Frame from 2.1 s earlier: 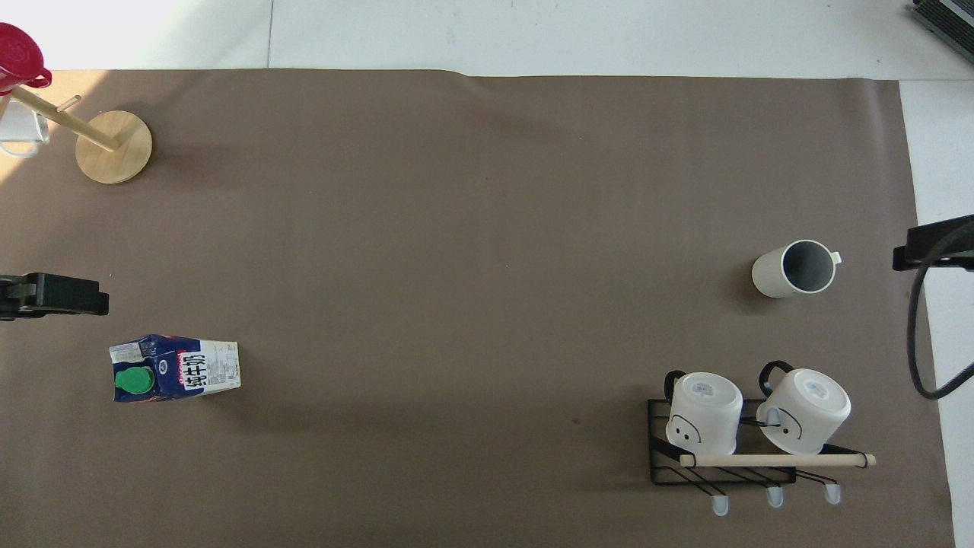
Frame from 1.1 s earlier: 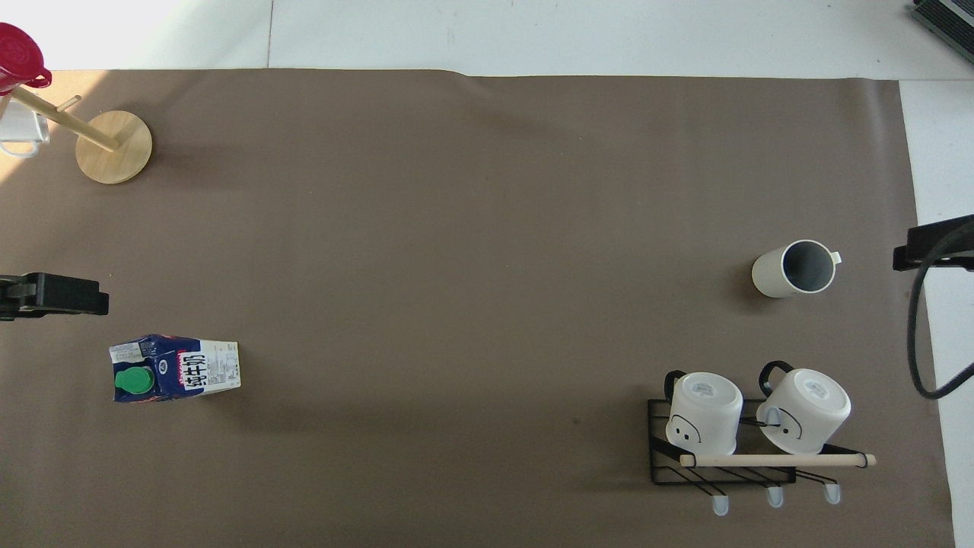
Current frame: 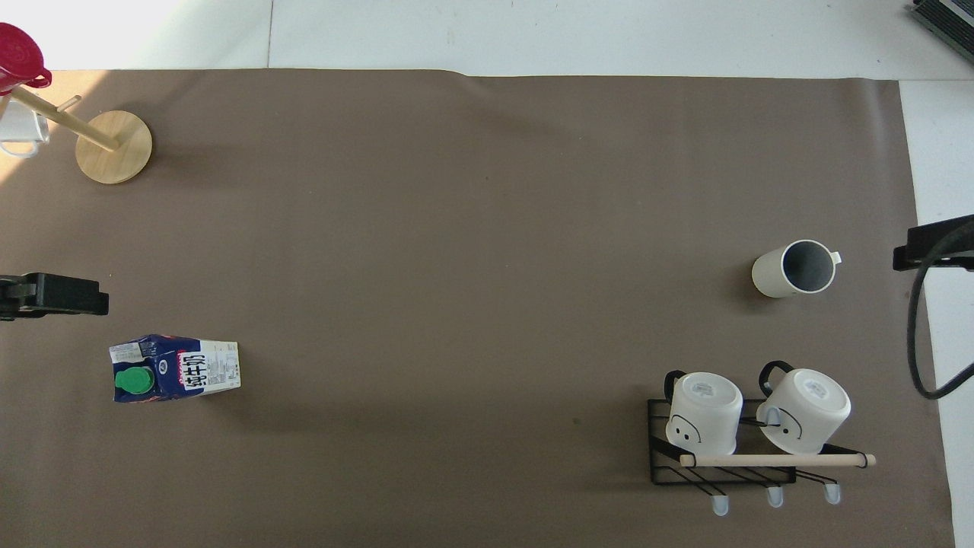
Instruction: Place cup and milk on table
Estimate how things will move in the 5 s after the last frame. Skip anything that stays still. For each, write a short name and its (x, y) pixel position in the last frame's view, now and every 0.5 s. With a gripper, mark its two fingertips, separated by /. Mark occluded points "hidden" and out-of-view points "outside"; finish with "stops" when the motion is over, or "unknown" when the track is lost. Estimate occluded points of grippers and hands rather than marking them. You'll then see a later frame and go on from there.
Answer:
robot's right gripper: outside/(902, 259) outside/(901, 259) outside/(901, 259) outside/(901, 259) outside/(901, 259) outside/(901, 259) outside/(902, 259) (972, 247)/(884, 233) (917, 230)/(839, 217) (870, 243)/(803, 233) (829, 258)/(769, 250)

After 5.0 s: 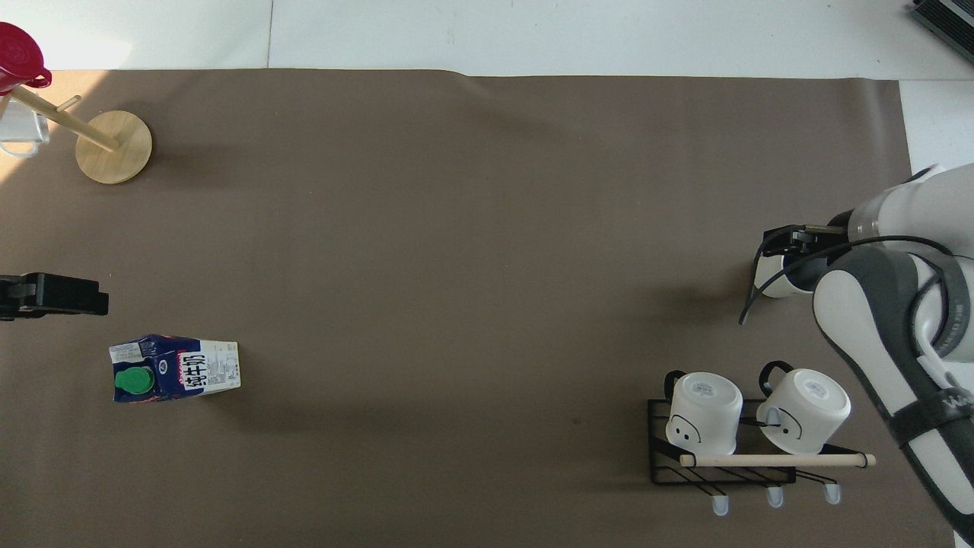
white cup with dark interior: (796, 269) (796, 269) (796, 269) (796, 269) (760, 259) (663, 281) (604, 295) (574, 306) (558, 312) hidden hidden
robot's left gripper: (96, 303)/(7, 309) (96, 303)/(7, 309) (94, 303)/(5, 311) (102, 337)/(14, 344) (118, 365)/(34, 372) (147, 362)/(70, 368) (156, 370)/(82, 373) (165, 374)/(93, 376) (176, 373)/(107, 374) (172, 374)/(116, 374) (166, 374)/(126, 374)
robot's right gripper: (828, 258)/(768, 250) (805, 261)/(750, 253) (799, 267)/(747, 262) (777, 266)/(768, 265) (733, 252)/(730, 252) (630, 272)/(628, 272) (582, 287)/(579, 286) (538, 302)/(536, 301) (536, 302)/(534, 301) (513, 312)/(511, 312) (489, 334)/(486, 333)

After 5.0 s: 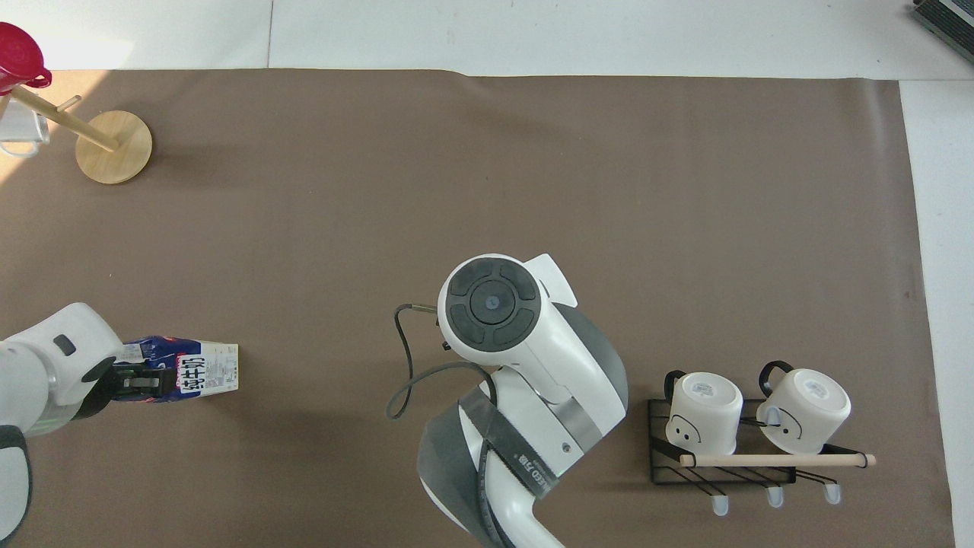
blue and white milk carton: (173, 368) (163, 365) (155, 360) (191, 347) (281, 342) (359, 351) (387, 355) stops
robot's left gripper: (166, 374)/(126, 374) (153, 369)/(116, 369) (144, 365)/(107, 367) (200, 344)/(163, 348) (279, 339)/(243, 345) (357, 355)/(323, 360) (395, 354)/(364, 357) stops
robot's right gripper: (488, 334)/(486, 334) (469, 346)/(467, 345) (473, 347)/(469, 345) (498, 338)/(456, 319) (629, 297)/(563, 271) (783, 282)/(706, 262) (850, 282)/(764, 267) (907, 271)/(818, 261) stops

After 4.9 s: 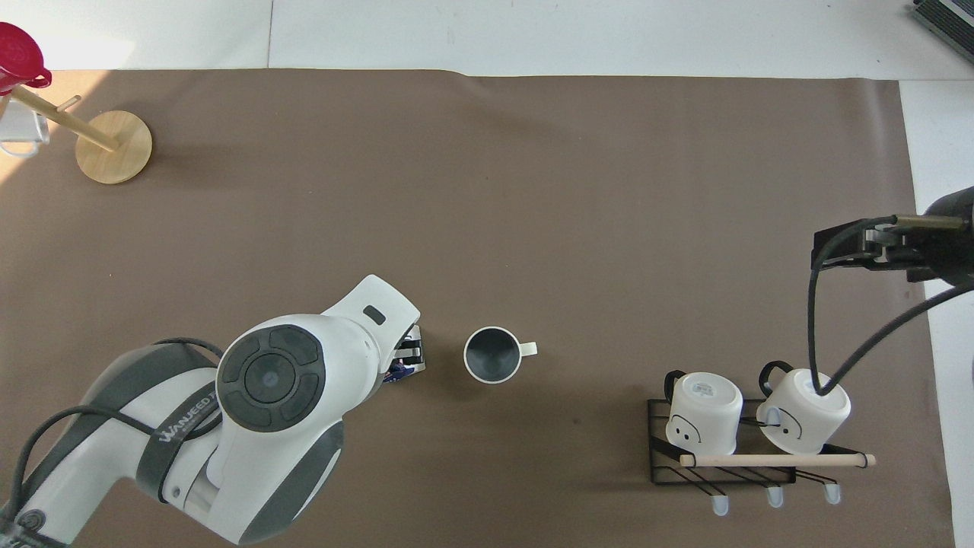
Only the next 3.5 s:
robot's left gripper: (392, 349)/(361, 352) (406, 348)/(343, 354) (395, 338)/(325, 347) (300, 302)/(219, 308) (203, 293)/(115, 298) (149, 294)/(58, 301) (133, 295)/(41, 304) (130, 296)/(37, 305)

